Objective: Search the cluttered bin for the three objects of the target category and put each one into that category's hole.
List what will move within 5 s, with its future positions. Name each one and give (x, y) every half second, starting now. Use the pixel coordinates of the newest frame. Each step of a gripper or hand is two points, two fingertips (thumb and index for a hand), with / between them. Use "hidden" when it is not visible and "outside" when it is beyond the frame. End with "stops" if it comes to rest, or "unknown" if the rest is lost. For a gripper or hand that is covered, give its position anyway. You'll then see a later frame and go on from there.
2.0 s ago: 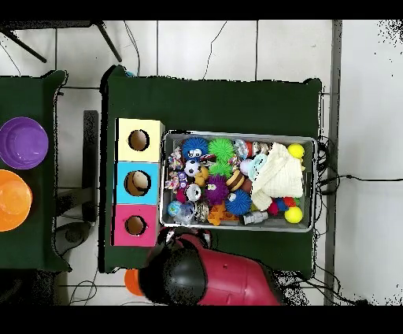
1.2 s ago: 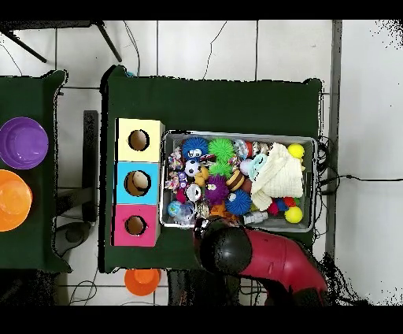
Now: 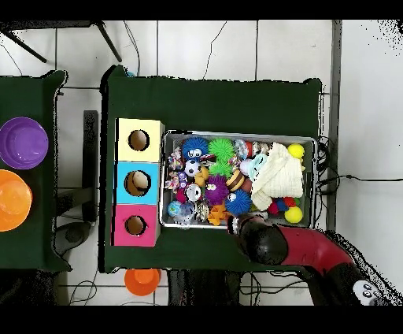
human hand: outside outside outside outside (14, 64)/(13, 76) outside outside outside outside (122, 71)/(130, 74) (120, 71)/(130, 71)
gripper: (235, 217)/(247, 216) (234, 227)/(246, 225) (222, 256)/(235, 253) (211, 275)/(224, 271) (224, 256)/(238, 253) (234, 261)/(247, 258) (230, 264)/(243, 260) (212, 269)/(224, 264) (208, 267)/(219, 262) (213, 257)/(224, 253) (220, 242)/(232, 239)

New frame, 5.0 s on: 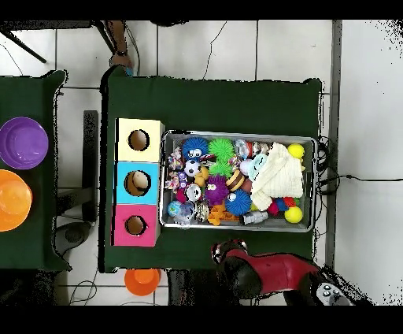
light blue ball: (127, 72) (140, 54) hidden hidden hidden hidden hidden hidden hidden hidden hidden
human hand: (120, 71)/(130, 71) (132, 58)/(149, 49) outside outside outside outside outside outside outside outside outside
gripper: (220, 244)/(231, 240) (226, 233)/(237, 229) (231, 232)/(241, 229) (234, 230)/(244, 227) (239, 236)/(249, 232) (246, 243)/(257, 239) (256, 246)/(268, 242) (258, 222)/(270, 218) (264, 210)/(276, 206) (262, 186)/(273, 182) (260, 170)/(270, 164)

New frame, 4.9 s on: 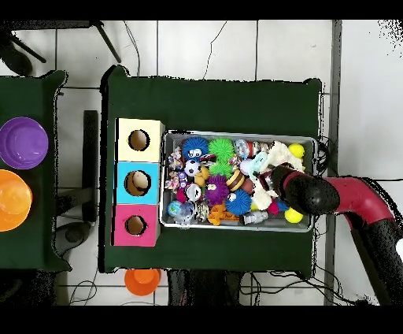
cream and light blue cloth: (276, 174) (277, 173) (277, 173) (276, 173) (277, 175) (274, 187) (255, 206) (222, 208) (208, 206) (212, 206) (212, 206)
purple bowl: (23, 143) (23, 143) (23, 143) (23, 143) (23, 143) (23, 143) (23, 143) (23, 143) (23, 143) (23, 143) (10, 161)
orange bowl: (7, 200) (7, 200) (7, 200) (7, 200) (7, 200) (7, 200) (7, 200) (7, 200) (7, 206) (3, 227) (2, 231)
gripper: (260, 171)/(270, 165) (267, 167)/(276, 159) (267, 167)/(276, 159) (270, 163)/(270, 163) (272, 165)/(273, 165) (273, 186)/(274, 185) (254, 204)/(254, 204) (218, 208)/(218, 207) (200, 207)/(201, 206) (209, 207)/(209, 206) (209, 209)/(210, 207)

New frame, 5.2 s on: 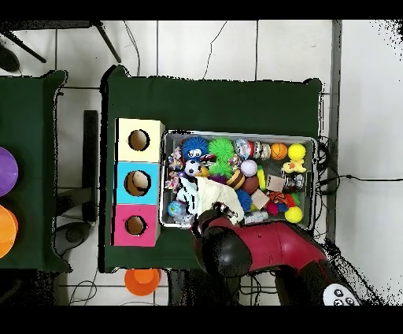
gripper: (207, 211)/(213, 205) (204, 214)/(214, 204) (210, 213)/(220, 204) (223, 209)/(233, 200) (243, 208)/(253, 200) (254, 202)/(264, 194) (265, 198)/(275, 191) (277, 195)/(287, 188) (281, 190)/(291, 183) (275, 190)/(285, 183) (272, 188)/(281, 180)

